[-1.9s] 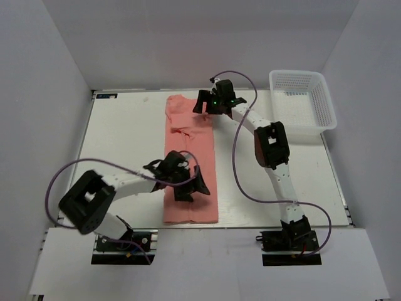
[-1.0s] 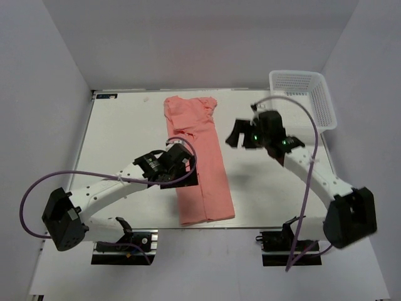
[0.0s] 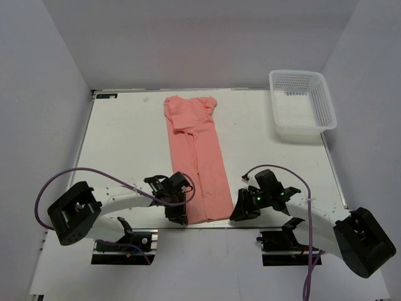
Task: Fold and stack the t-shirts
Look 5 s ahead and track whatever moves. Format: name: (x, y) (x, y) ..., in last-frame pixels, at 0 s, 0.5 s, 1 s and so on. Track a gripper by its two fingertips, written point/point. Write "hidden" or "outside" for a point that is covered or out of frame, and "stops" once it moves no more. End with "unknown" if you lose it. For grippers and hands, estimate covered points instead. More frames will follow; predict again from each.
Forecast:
pink t-shirt: (198, 158) (198, 158) (197, 155) (194, 140) (194, 135) stops
robot's left gripper: (184, 223)/(187, 223) (184, 221)/(187, 221) (188, 211)/(188, 211) (189, 164)/(189, 164) (181, 141)/(181, 141) (174, 138)/(174, 138) (173, 138)/(179, 135) (152, 118)/(169, 107) (175, 136)/(192, 130) (177, 122)/(194, 116) (160, 119)/(178, 112)
robot's right gripper: (230, 218)/(234, 219) (228, 214)/(232, 215) (225, 201)/(225, 201) (214, 153)/(214, 153) (212, 131)/(212, 131) (214, 127)/(214, 127) (211, 125)/(213, 125) (209, 107)/(224, 108) (210, 131)/(224, 132) (210, 128)/(224, 128) (216, 136)/(231, 136)

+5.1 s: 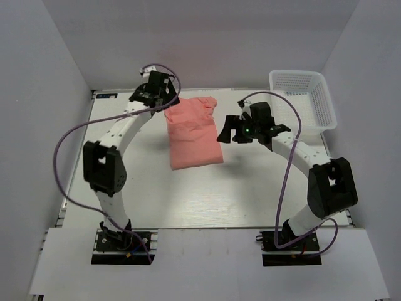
pink t-shirt: (194, 132) (194, 132) (194, 132) (193, 132) (199, 140) (209, 152) (214, 157) (214, 157) (214, 160) (212, 158) (214, 153)
robot's left gripper: (154, 109)/(173, 101) (152, 147)/(171, 140) (170, 166)/(183, 162) (177, 169)/(180, 168) (175, 162)/(175, 162) (175, 184)/(182, 182) (183, 202)/(191, 201) (192, 192)/(192, 192) (192, 197)/(192, 197) (192, 170)/(192, 170) (188, 139)/(188, 139)
robot's right gripper: (218, 139)/(232, 139) (218, 148)/(233, 149) (214, 155)/(227, 157) (218, 161)/(219, 161) (221, 159)/(221, 159) (230, 178)/(230, 178) (232, 187)/(232, 187) (233, 188)/(233, 188) (236, 194)/(236, 194) (240, 172)/(240, 172) (244, 138)/(244, 138)

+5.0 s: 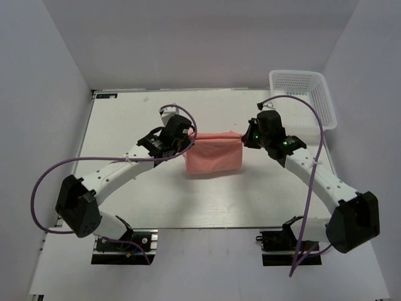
pink t-shirt: (214, 153) (211, 146) (210, 145) (209, 145) (209, 146) (210, 146) (210, 146) (211, 146) (212, 147) (207, 147) (207, 147)
robot's left gripper: (188, 140)/(188, 140) (183, 129)/(183, 129) (173, 127)/(189, 118) (182, 123)/(198, 115) (184, 131)/(199, 123) (177, 122)/(193, 114) (196, 150)/(210, 145) (197, 159)/(210, 155) (190, 159)/(205, 155) (176, 143)/(194, 137) (175, 152)/(191, 146)
robot's right gripper: (244, 139)/(244, 139) (236, 124)/(236, 124) (220, 118)/(236, 120) (213, 113)/(225, 114) (210, 124)/(221, 129) (218, 110)/(230, 113) (215, 136)/(225, 140) (213, 150)/(222, 155) (220, 149)/(229, 155) (228, 139)/(239, 139) (236, 141)/(250, 140)

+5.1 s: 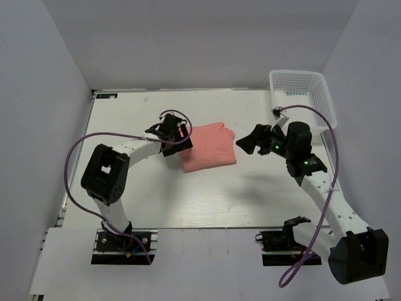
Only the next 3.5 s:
pink t-shirt: (207, 147) (209, 147) (182, 128) (131, 107) (116, 104) stops
robot's left gripper: (175, 152)/(191, 146) (186, 149)/(187, 149) (164, 120)/(164, 120) (115, 96)/(115, 96) (98, 96)/(100, 97) (92, 94)/(110, 96) (127, 116)/(146, 110) (176, 154)/(196, 156)
robot's right gripper: (237, 141)/(251, 140) (242, 146)/(258, 145) (245, 147)/(262, 147) (245, 146)/(262, 146) (245, 140)/(262, 141) (245, 139)/(262, 140) (247, 148)/(264, 146) (248, 164)/(264, 165)

